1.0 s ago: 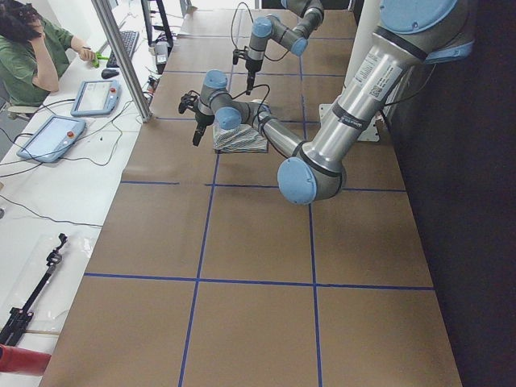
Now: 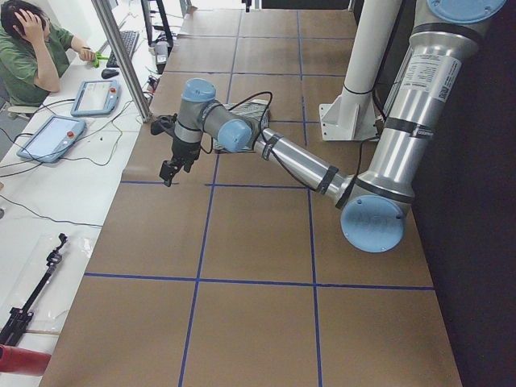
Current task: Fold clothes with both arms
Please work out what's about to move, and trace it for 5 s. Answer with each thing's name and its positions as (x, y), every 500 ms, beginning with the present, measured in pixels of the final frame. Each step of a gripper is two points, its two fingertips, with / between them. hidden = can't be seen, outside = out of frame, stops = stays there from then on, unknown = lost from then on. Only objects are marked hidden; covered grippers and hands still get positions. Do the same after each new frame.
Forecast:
robot's left gripper: (169, 181)/(187, 168) (175, 225)/(193, 207) (191, 260)/(205, 237) (205, 294)/(215, 264) (205, 293)/(216, 263) (206, 291)/(217, 262) (212, 288)/(221, 259) (216, 288)/(225, 258) stops
robot's right gripper: (246, 16)/(242, 7) (264, 9)/(261, 1) (268, 14)/(265, 7) (267, 16)/(264, 9) (267, 16)/(264, 9) (268, 15)/(265, 8) (269, 10)/(267, 4) stops

